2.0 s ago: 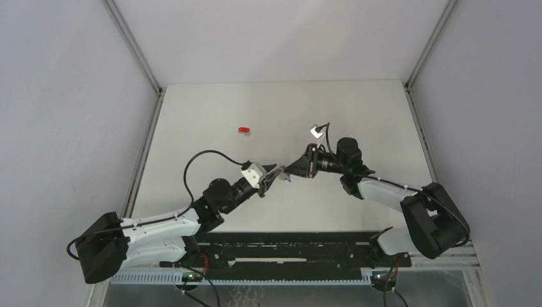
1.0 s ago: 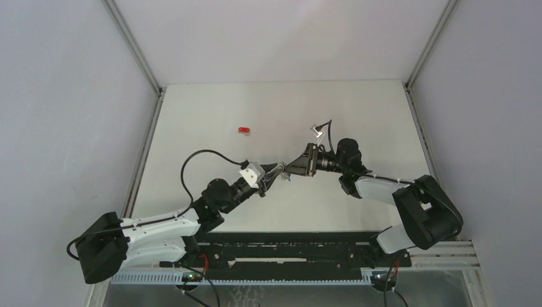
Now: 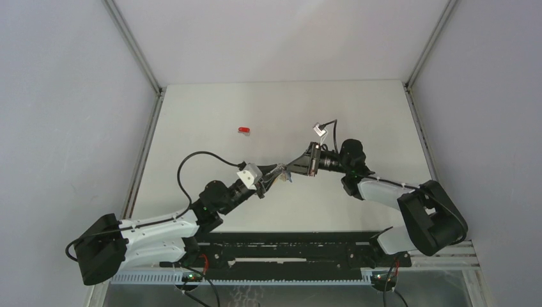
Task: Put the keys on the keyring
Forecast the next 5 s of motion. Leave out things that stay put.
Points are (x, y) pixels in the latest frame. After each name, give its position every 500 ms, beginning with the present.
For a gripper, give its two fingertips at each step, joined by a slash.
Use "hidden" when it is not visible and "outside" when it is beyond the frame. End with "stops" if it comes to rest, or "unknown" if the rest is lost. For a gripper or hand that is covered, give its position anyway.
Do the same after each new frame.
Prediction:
large metal keyring with yellow clasp and tagged keys: (279, 174) (279, 174) (279, 176) (284, 177) (286, 189) (284, 192) (286, 192) stops
robot's left gripper: (278, 165)/(281, 169) (278, 166)/(281, 170) (279, 167)/(282, 171) (268, 164)/(278, 175) (266, 164)/(276, 177) (278, 172)/(280, 181) (285, 178)/(286, 181) (294, 191)/(294, 192) (284, 180)/(289, 193) (280, 173)/(287, 191) (285, 180)/(289, 192)
robot's right gripper: (284, 166)/(285, 166) (285, 168)/(285, 168) (285, 169)/(285, 169) (291, 167)/(291, 167) (293, 174)/(293, 173) (290, 178)/(290, 178) (290, 178)/(290, 177) stops

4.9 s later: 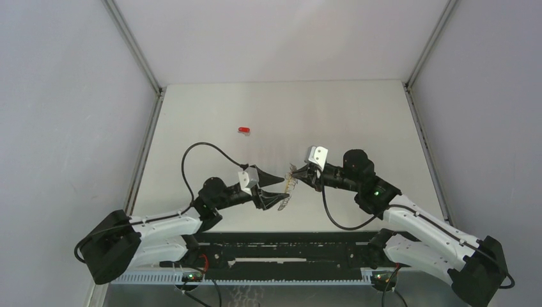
robot's left gripper: (284, 179)/(289, 193) (285, 179)/(289, 189) (283, 178)/(287, 185) (286, 180)/(287, 185) (288, 183)/(288, 183) (283, 183)/(283, 183) (278, 172)/(283, 184) (280, 173)/(284, 185) (284, 179)/(286, 184) stops

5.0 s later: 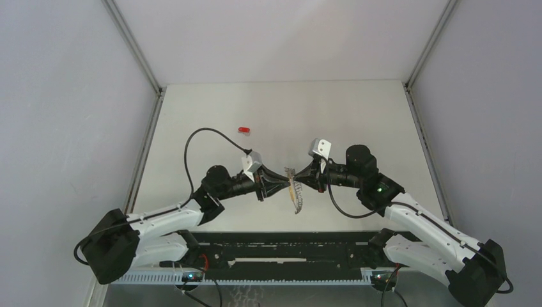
large metal keyring with yellow clasp and tagged keys: (295, 192) (299, 193) (291, 197) (278, 198) stops
robot's left gripper: (289, 180)/(290, 182) (292, 180)/(292, 182) (291, 179)/(291, 179) (279, 177)/(286, 185) (277, 184)/(286, 191) (271, 184)/(281, 188) (266, 181)/(277, 185) (264, 175)/(277, 181) (276, 180)/(283, 187) (281, 183)/(284, 186) (278, 183)/(278, 183)
robot's right gripper: (293, 177)/(293, 177) (293, 177)/(294, 176) (293, 176)/(293, 175) (285, 182)/(286, 181) (286, 179)/(286, 178) (295, 189)/(296, 188) (301, 190)/(304, 188) (302, 184)/(308, 181) (314, 177)/(323, 173) (315, 175)/(324, 171) (311, 177)/(319, 173)

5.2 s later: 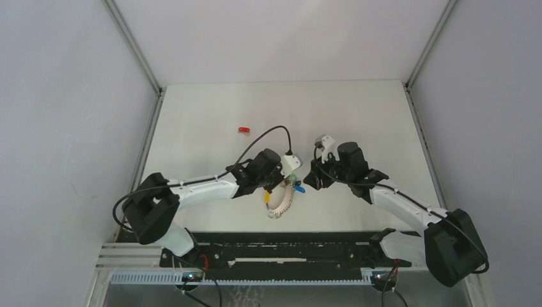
robot's right gripper: (304, 180)/(310, 175) (292, 195)/(295, 186) (291, 194)/(293, 188) (287, 193)/(288, 187) (288, 189)/(290, 185) (289, 185)/(290, 183) (288, 185)/(289, 183) (286, 188)/(287, 184) (285, 187)/(287, 183) (287, 181)/(288, 179) (285, 186)/(287, 183)

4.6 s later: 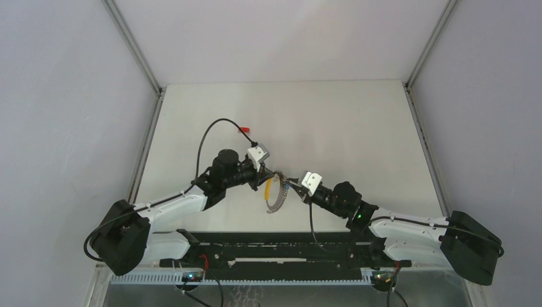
robot's left gripper: (274, 174)/(274, 174) (274, 173)/(274, 173) (274, 174)/(274, 174) (264, 183)/(272, 188) (259, 191)/(268, 196) (260, 191)/(269, 195) (260, 191)/(269, 196) (262, 190)/(271, 194) (270, 184)/(277, 188) (278, 183)/(283, 185) (278, 179)/(282, 184)
robot's right gripper: (286, 182)/(288, 179) (286, 187)/(288, 184) (291, 186)/(291, 185) (295, 195)/(298, 190) (292, 195)/(295, 191) (293, 197)/(294, 195) (292, 196)/(294, 194) (292, 195)/(292, 194) (291, 186)/(292, 186) stops

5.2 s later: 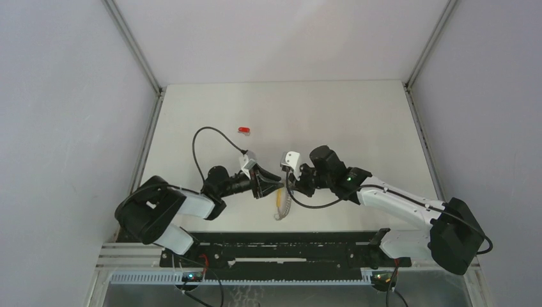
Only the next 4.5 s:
robot's left gripper: (281, 178)/(284, 183) (284, 184)/(285, 187) (286, 188)/(286, 189) (287, 189)/(287, 189) (287, 188)/(287, 188) (287, 188)/(287, 188) (287, 188)/(287, 188) (283, 194)/(283, 194) stops
robot's right gripper: (290, 186)/(290, 186) (289, 186)/(289, 186) (288, 187)/(288, 187) (288, 189)/(288, 188) (292, 184)/(294, 177) (293, 189)/(297, 180) (288, 185)/(290, 178) (285, 190)/(286, 183) (286, 197)/(285, 190) (285, 196)/(285, 192)

